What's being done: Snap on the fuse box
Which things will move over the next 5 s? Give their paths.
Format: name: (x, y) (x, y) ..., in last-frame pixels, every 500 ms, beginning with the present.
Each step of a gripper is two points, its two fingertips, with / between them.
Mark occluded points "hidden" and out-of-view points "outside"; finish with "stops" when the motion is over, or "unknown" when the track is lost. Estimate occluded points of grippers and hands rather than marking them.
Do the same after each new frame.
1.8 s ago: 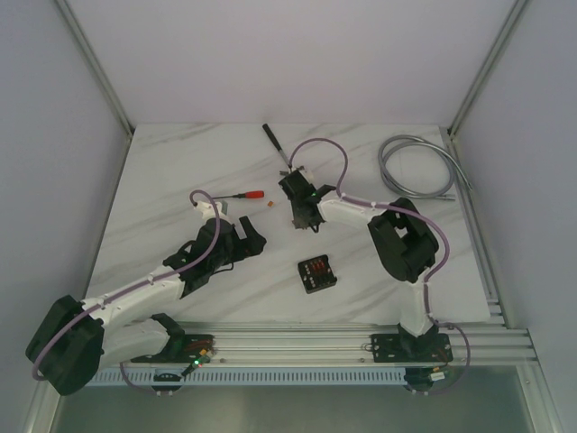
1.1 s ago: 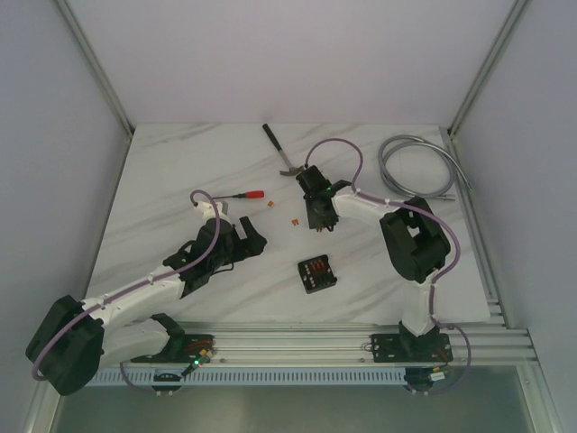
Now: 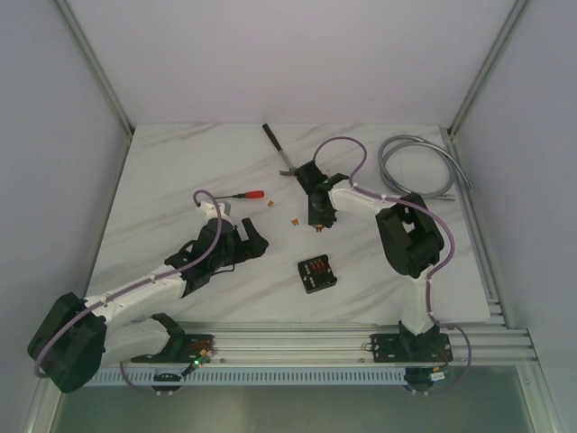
small orange blade fuse: (318, 229) (310, 230) (290, 229) hidden hidden hidden (279, 226) (289, 238) (296, 251) stops
robot's left gripper: (242, 248)/(266, 242) (251, 244)/(273, 238) (271, 232)/(285, 231) (273, 231)/(281, 231) (273, 231)/(277, 231) (275, 232)/(275, 232) (277, 227)/(277, 227) (290, 241)/(290, 241) (295, 252)/(295, 252) (296, 257)/(296, 257) (280, 230)/(292, 245)
robot's right gripper: (316, 226)/(322, 226) (308, 226)/(314, 226) (289, 223)/(295, 224) (277, 226)/(283, 227) (274, 227)/(280, 228) (275, 229)/(278, 229) (286, 225)/(293, 224) (293, 239)/(298, 226) (296, 252)/(297, 245) (297, 257)/(297, 255) (302, 252)/(302, 251)

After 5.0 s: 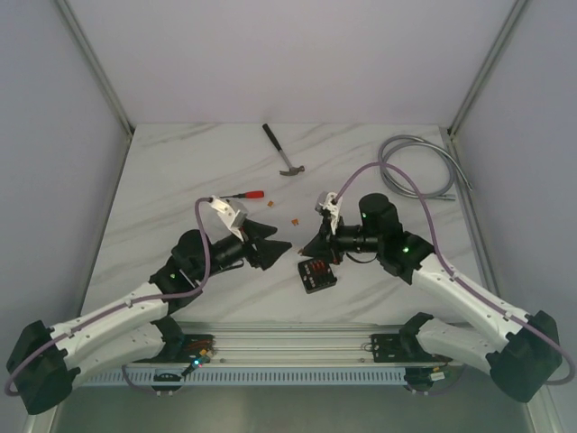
small orange blade fuse: (300, 252) (315, 261) hidden hidden hidden hidden hidden hidden hidden hidden hidden
robot's left gripper: (278, 229)/(291, 243) (250, 227)/(276, 231) (242, 236)/(269, 235) (242, 238)/(268, 234) (242, 238)/(269, 234) (242, 238)/(269, 234) (241, 238)/(268, 233) stops
robot's right gripper: (302, 252)/(303, 251) (316, 258)/(317, 257) (317, 274)/(318, 273) (317, 276)/(318, 275) (318, 278)/(320, 277) (319, 278)/(320, 278) (316, 275)/(318, 274) (315, 272)/(316, 272) stops

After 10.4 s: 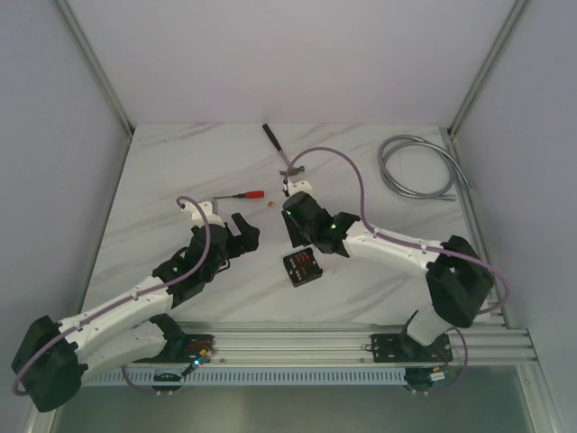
robot's left gripper: (231, 236)/(257, 229) (228, 237)/(255, 229) (228, 237)/(255, 229) (229, 237)/(256, 230) (231, 240)/(257, 233) (232, 242)/(259, 235) (232, 241)/(259, 234) (233, 241)/(259, 235) (234, 242)/(260, 236) (241, 238)/(266, 233) (263, 228)/(279, 227)
robot's right gripper: (294, 235)/(307, 230) (289, 222)/(301, 217) (290, 220)/(299, 216) (290, 220)/(298, 217) (292, 219)/(297, 218) (297, 223)/(302, 221) (296, 226)/(304, 223) (298, 227)/(305, 224) (298, 225)/(303, 223) (296, 228)/(301, 227) (286, 214)/(291, 214)

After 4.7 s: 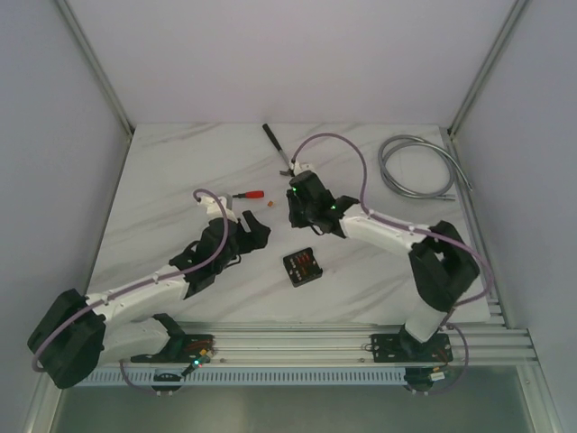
small orange blade fuse: hidden hidden hidden hidden hidden (284, 224) (295, 240) (298, 248) (300, 250) (300, 252) (300, 245)
robot's left gripper: (247, 233)/(269, 228) (271, 226)/(284, 226) (281, 225)/(290, 226) (283, 222)/(288, 223) (285, 224)/(285, 224) (285, 226)/(285, 226) (295, 244)/(295, 244) (299, 253)/(299, 253) (301, 255)/(301, 255) (301, 257)/(301, 257) (284, 231)/(295, 243)
robot's right gripper: (291, 218)/(296, 217) (285, 215)/(290, 215) (284, 216)/(289, 215) (282, 217)/(287, 216) (281, 219)/(286, 219) (293, 216)/(300, 212) (298, 239)/(301, 228) (299, 254)/(299, 244) (299, 254)/(299, 251) (299, 255)/(299, 253) (302, 244)/(302, 242)

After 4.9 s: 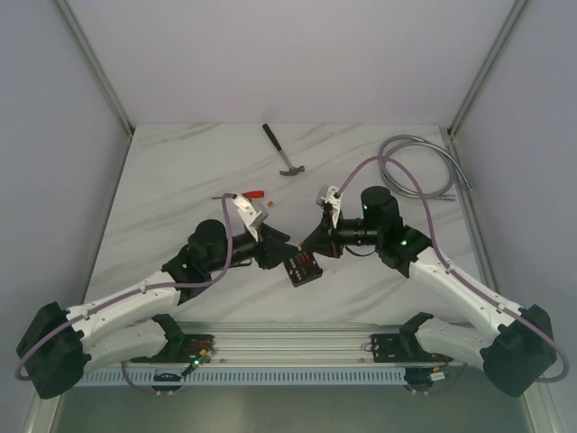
robot's left gripper: (290, 237)/(298, 248) (254, 225)/(278, 230) (241, 229)/(269, 229) stops
robot's right gripper: (301, 246)/(301, 245) (305, 247)/(306, 246) (309, 261)/(310, 260) (308, 269)/(310, 268) stops

